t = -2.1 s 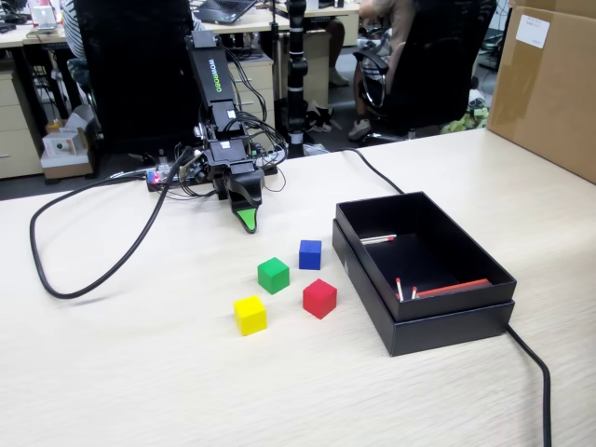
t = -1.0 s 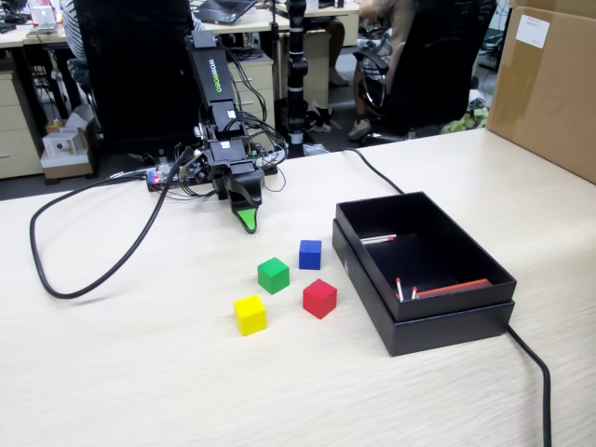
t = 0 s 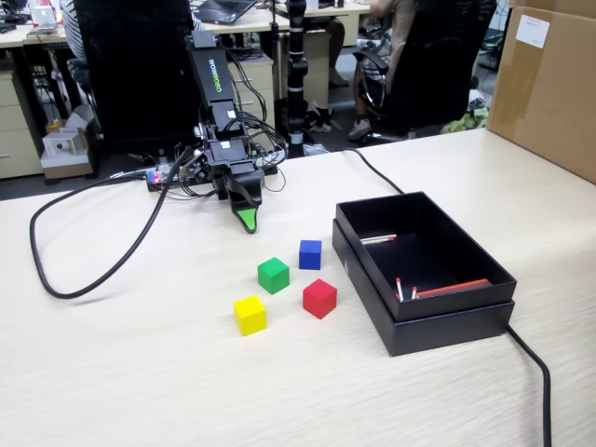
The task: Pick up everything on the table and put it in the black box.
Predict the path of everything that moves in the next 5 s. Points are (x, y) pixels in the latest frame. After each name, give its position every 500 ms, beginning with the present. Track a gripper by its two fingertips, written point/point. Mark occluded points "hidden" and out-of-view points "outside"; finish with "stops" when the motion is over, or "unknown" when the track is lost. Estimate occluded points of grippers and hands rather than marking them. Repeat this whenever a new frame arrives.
green cube: (274, 276) (274, 276) (274, 276) (274, 276) (274, 276) (295, 240) (316, 203) (386, 218) (397, 249) stops
black gripper with green pad: (251, 231)/(256, 207) (253, 230)/(258, 206) (251, 229)/(258, 210) (253, 232)/(265, 226) (260, 237)/(279, 248) (283, 217)/(305, 228) (306, 197)/(330, 208) (376, 213)/(400, 220) (380, 236)/(416, 234) (299, 176)/(322, 182) (303, 226)/(310, 240)

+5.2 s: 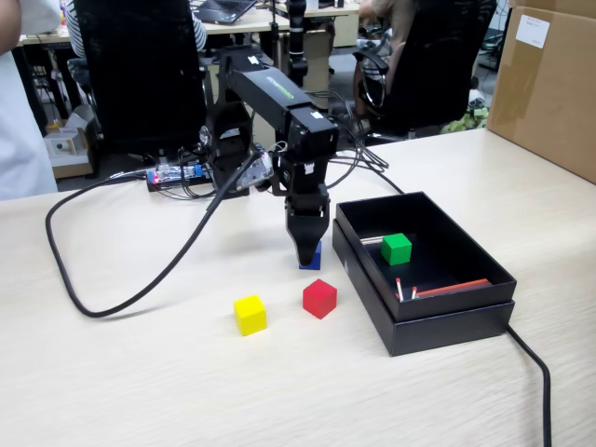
blue cube: (310, 254) (310, 251) (332, 193) (389, 214) (405, 228) stops
yellow cube: (250, 315) (250, 315) (250, 315) (250, 315) (250, 315) (250, 315) (250, 315) (248, 305) (306, 233) (362, 202) (376, 222)
black gripper with green pad: (304, 246)/(305, 264) (307, 245)/(306, 264) (323, 194)/(331, 207) (378, 215)/(402, 218) (385, 223)/(428, 222) (286, 210)/(311, 210) (248, 286)/(254, 308) (246, 293)/(251, 314) (299, 234)/(317, 245) (352, 206)/(379, 211) (352, 225)/(379, 233)

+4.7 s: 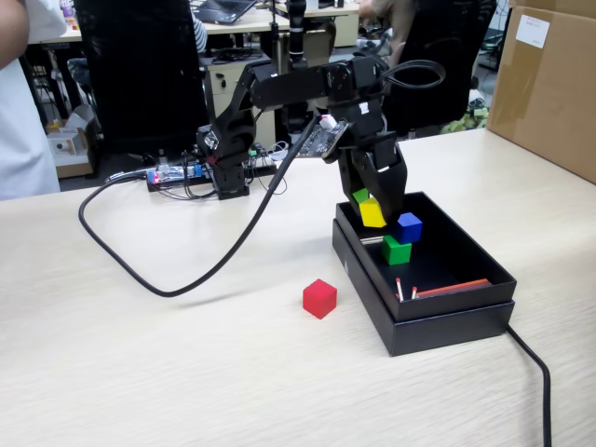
yellow cube: (374, 211) (377, 229) (381, 247) (384, 264) stops
red cube: (319, 298) (319, 298) (319, 298) (319, 298) (342, 268) (365, 237) (388, 207) (390, 237) (391, 249) stops
black gripper with green pad: (364, 215)/(390, 221) (343, 232)/(372, 241) (322, 248)/(354, 262) (302, 264)/(335, 282) (327, 246)/(359, 260) (351, 227)/(382, 239) (376, 208)/(406, 217) (375, 234)/(410, 242) (346, 190)/(380, 183) (307, 172)/(333, 154) (275, 201)/(290, 182)

